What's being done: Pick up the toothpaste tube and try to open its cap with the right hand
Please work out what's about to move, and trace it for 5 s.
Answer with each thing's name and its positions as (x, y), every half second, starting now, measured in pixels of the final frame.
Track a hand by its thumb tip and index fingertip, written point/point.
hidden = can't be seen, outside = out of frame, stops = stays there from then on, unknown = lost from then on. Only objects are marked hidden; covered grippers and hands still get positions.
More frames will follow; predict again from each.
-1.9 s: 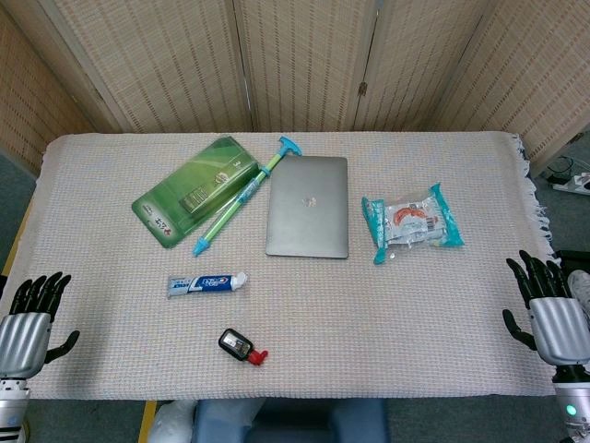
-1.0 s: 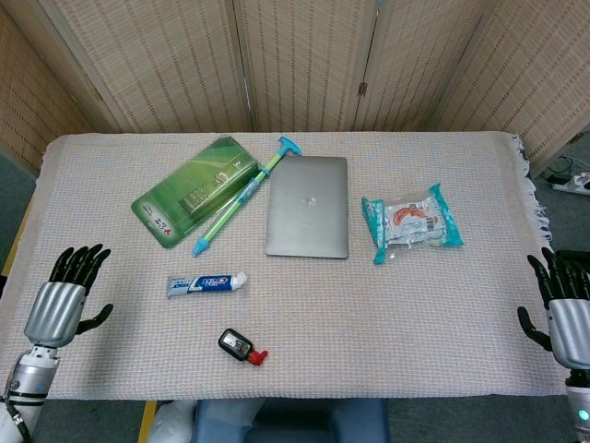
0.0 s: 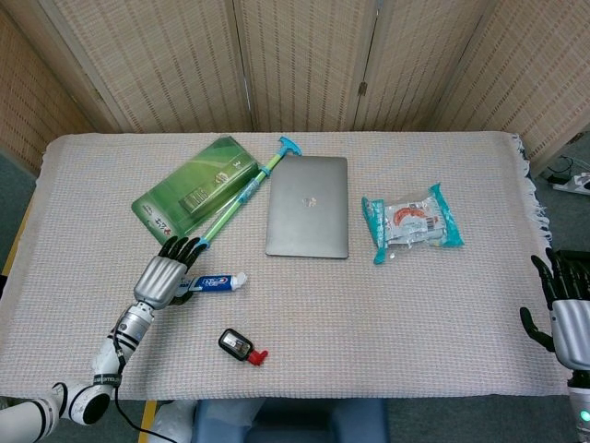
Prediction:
blue and white toothpaste tube: (206, 284) (206, 283) (203, 284) (203, 284) (203, 283) (202, 285) (206, 279) (227, 280) (254, 287) (261, 288) (262, 288)
left robot hand: (191, 293)/(206, 246) (191, 291)/(204, 246) (189, 291)/(202, 254) (193, 288)/(203, 265) (195, 287)/(203, 269) (195, 289)/(198, 275) (200, 286)/(200, 274) (218, 289)/(215, 276) (245, 295)/(242, 281) (251, 297)/(247, 283) (252, 297)/(248, 282)
right robot hand: (523, 308)/(533, 257) (523, 308)/(533, 257) (521, 309)/(532, 257) (524, 311)/(534, 260) (525, 312)/(537, 260) (525, 312)/(536, 260) (505, 306)/(509, 253) (409, 295)/(389, 259) (334, 297)/(314, 281) (318, 298)/(300, 282) (320, 294)/(304, 280)

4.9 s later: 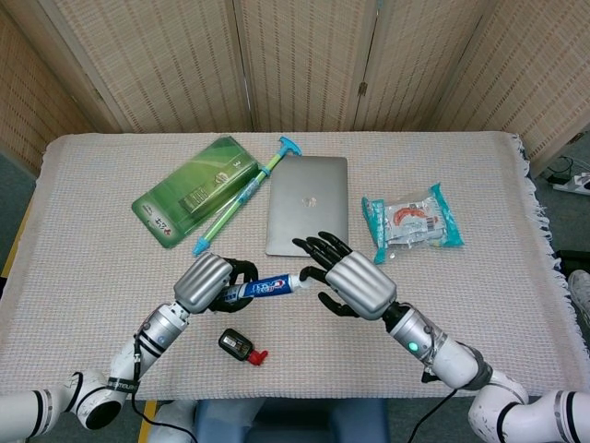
blue and white toothpaste tube: (263, 288) (261, 287) (257, 287) (265, 290) (269, 287) (269, 283) (267, 281) (267, 279) (258, 276) (241, 274) (211, 275)
left robot hand: (252, 297)/(248, 282) (251, 296)/(247, 282) (249, 296)/(245, 281) (256, 301)/(252, 285) (259, 299)/(256, 283) (262, 296)/(258, 280) (263, 294)/(258, 277) (260, 291)/(257, 274) (250, 288)/(248, 271) (234, 286)/(232, 269) (204, 285)/(206, 269)
right robot hand: (320, 294)/(302, 280) (321, 294)/(309, 283) (320, 317)/(302, 254) (306, 318)/(289, 238) (292, 316)/(273, 235) (278, 317)/(258, 235) (269, 316)/(249, 234) (270, 316)/(248, 232) (293, 299)/(274, 211) (322, 281)/(309, 192) (357, 280)/(352, 200)

